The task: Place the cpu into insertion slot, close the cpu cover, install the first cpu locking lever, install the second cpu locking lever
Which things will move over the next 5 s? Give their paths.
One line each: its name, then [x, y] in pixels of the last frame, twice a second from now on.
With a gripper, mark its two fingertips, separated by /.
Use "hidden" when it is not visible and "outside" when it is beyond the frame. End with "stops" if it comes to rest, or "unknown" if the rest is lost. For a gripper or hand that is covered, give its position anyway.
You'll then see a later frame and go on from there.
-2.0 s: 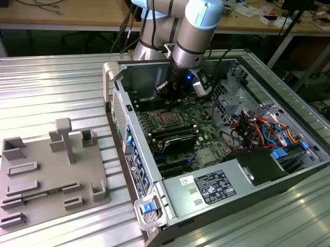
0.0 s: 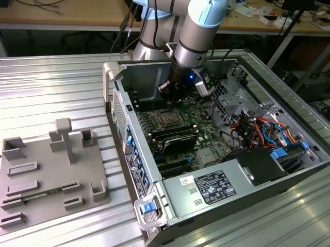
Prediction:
gripper: [172, 104]/[172, 104] [172, 104]/[172, 104] [173, 106]/[173, 106] [175, 108]/[175, 108] [179, 109]/[179, 109] [180, 108]/[180, 108] [180, 108]/[180, 108] [180, 108]/[180, 108] [180, 107]/[180, 107] stops

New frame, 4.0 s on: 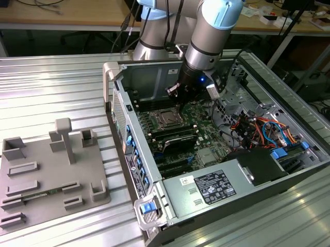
second metal cpu locking lever: [185, 118] [185, 118] [185, 118] [185, 118] [185, 118] [183, 119] [180, 121] [177, 123] [175, 124] [173, 126] [173, 126]
gripper: [180, 107]/[180, 107] [181, 104]/[181, 105] [182, 106]/[182, 106] [184, 109]/[184, 109] [186, 112]/[185, 112] [187, 116]/[187, 116] [183, 118]/[183, 118] [171, 122]/[171, 122] [173, 122]/[173, 122] [168, 123]/[168, 123] [165, 124]/[165, 124]

